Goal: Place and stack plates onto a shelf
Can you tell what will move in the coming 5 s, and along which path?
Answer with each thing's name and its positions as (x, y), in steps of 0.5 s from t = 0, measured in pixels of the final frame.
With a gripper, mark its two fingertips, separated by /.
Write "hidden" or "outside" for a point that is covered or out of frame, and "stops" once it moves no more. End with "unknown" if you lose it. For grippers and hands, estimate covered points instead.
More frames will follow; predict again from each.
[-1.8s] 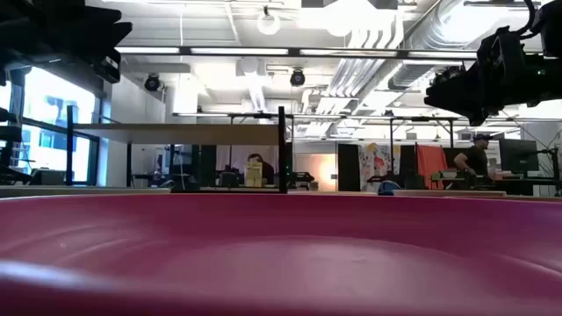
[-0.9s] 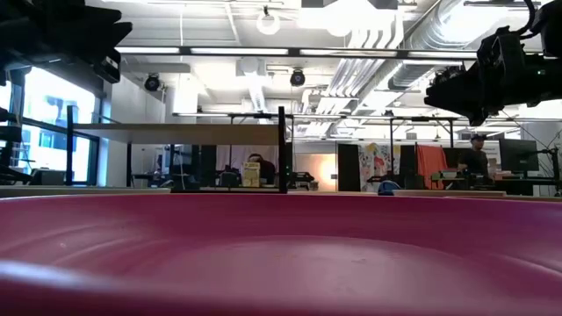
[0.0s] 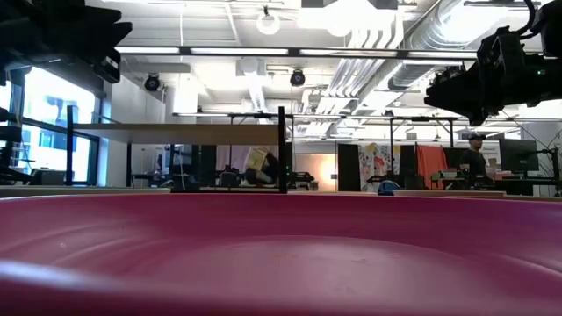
robot's left gripper: (129, 26)/(120, 17) (129, 26)/(120, 17) (129, 25)/(120, 17) (129, 26)/(120, 17) (129, 26)/(120, 17) (129, 26)/(120, 17) (131, 27)/(122, 18) (141, 35)/(136, 26) (148, 43)/(144, 33) (137, 8)/outside outside
robot's right gripper: (425, 95)/(424, 103) (425, 95)/(424, 103) (425, 95)/(424, 103) (425, 95)/(424, 103) (425, 95)/(424, 103) (424, 85)/(423, 96) (434, 27)/(431, 41) (421, 26)/(425, 35) (404, 59)/(410, 62) (382, 52)/(387, 55) (381, 53)/(387, 57)

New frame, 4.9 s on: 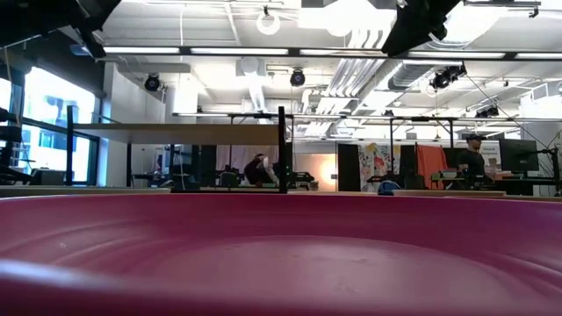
peach plate: (450, 197) (450, 197) (450, 197) (450, 197) (450, 197) (450, 197) (450, 197) (450, 197) (453, 195) (458, 193) (453, 184)
robot's left gripper: outside outside outside (167, 24)/(168, 15) stops
robot's right gripper: (381, 53)/(387, 57) (383, 60)/(390, 63) (393, 99)/(403, 101) (394, 144)/(405, 144) (399, 172)/(410, 170) (405, 189)/(415, 186) (410, 202)/(420, 197) (412, 202)/(418, 199) (415, 200)/(416, 200) (439, 195)/(439, 195) (435, 184)/(435, 184)

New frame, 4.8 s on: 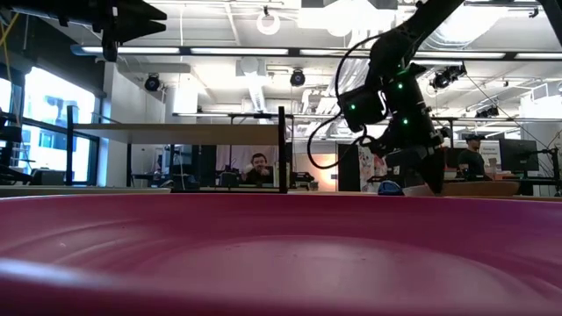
peach plate: (461, 191) (441, 172) (421, 153) (400, 134) (370, 88) (342, 60) (318, 60) (306, 65) (305, 67) stops
robot's left gripper: (167, 27)/(168, 19) (167, 31)/(167, 23) (168, 25)/(168, 18) (169, 26)/(169, 18) (177, 39)/(176, 30) (186, 50)/(189, 32) (196, 50)/(198, 34) (205, 27)/(206, 11) (207, 42)/(212, 28) (230, 63)/(237, 50) (244, 79)/(251, 67)
robot's right gripper: (440, 192)/(440, 192) (430, 162)/(430, 162) (419, 126)/(419, 126) (382, 103)/(382, 103) (358, 51)/(358, 51) (341, 29)/(341, 29) (326, 46)/(326, 46) (323, 49)/(323, 49) (322, 48)/(322, 48) (334, 56)/(334, 56) (341, 58)/(341, 58)

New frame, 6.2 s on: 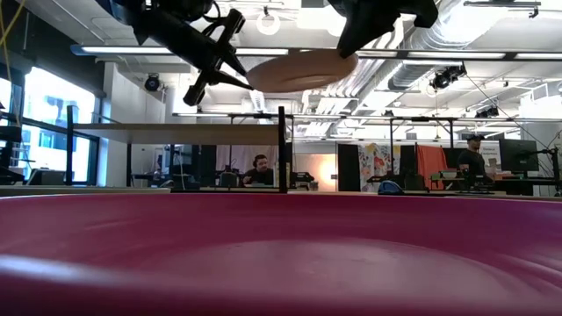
peach plate: (302, 71) (300, 70) (296, 70) (287, 71) (257, 80) (227, 97) (227, 113) (235, 116) (236, 118) (241, 118) (244, 118)
robot's left gripper: (254, 86)/(256, 84) (255, 87)/(255, 86) (253, 89)/(254, 89) (250, 92)/(250, 92) (219, 95)/(219, 95) (180, 109)/(180, 109) (187, 124)/(187, 124) (196, 126)/(196, 126) (192, 128)/(197, 124) (195, 104)/(199, 101) (209, 77)/(212, 71)
robot's right gripper: (340, 57)/(340, 57) (336, 55)/(336, 55) (334, 54)/(331, 53) (339, 50)/(335, 47) (357, 61)/(352, 58) (356, 61)/(351, 58) (356, 61)/(351, 58) (356, 60)/(352, 58) (357, 61)/(353, 59) stops

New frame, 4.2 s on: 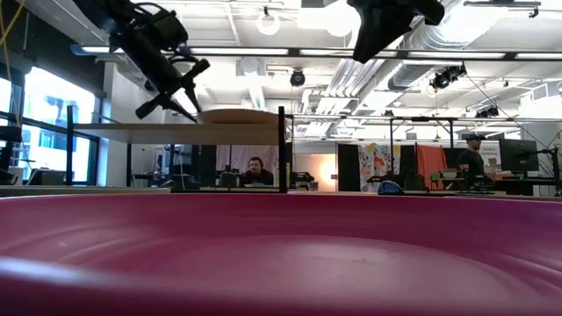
robot's left gripper: (199, 119)/(203, 116) (199, 93)/(203, 88) (215, 82)/(218, 77) (213, 105)/(218, 101) (204, 113)/(209, 110) (201, 116)/(205, 112) (190, 114)/(195, 110) (193, 97)/(197, 93) (190, 72)/(193, 66) (179, 52)/(182, 44) (164, 34)/(165, 24)
robot's right gripper: (360, 63)/(356, 61) (360, 63)/(356, 61) (361, 61)/(357, 61) (361, 61)/(357, 61) (361, 61)/(357, 61) (361, 61)/(357, 61) (362, 61)/(358, 61) (362, 61)/(358, 61) (363, 59)/(361, 62) (376, 82)/(375, 87) (381, 88)/(383, 95)

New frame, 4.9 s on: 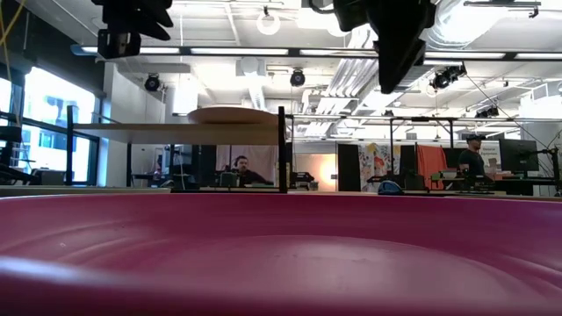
magenta plate: (283, 256) (283, 256) (283, 256) (283, 256) (283, 256) (298, 249) (337, 230) (323, 182) (281, 127) (268, 127) (249, 111)
robot's left gripper: (167, 38)/(169, 28) (150, 36)/(151, 25) (141, 44)/(141, 32) (130, 39)/(129, 26) (133, 43)/(131, 31) (137, 71)/(137, 57) (156, 92)/(161, 76) (180, 96)/(187, 81) (192, 98)/(199, 84) (201, 105)/(209, 93) (202, 106)/(210, 95)
robot's right gripper: (383, 87)/(385, 93) (363, 80)/(367, 91) (387, 129)/(399, 146) (397, 202)/(410, 209) (399, 226)/(412, 229) (413, 228)/(415, 229) (417, 190)/(417, 190) (367, 131)/(367, 131) (334, 112)/(334, 112) (315, 114)/(315, 114) (300, 99)/(300, 99)

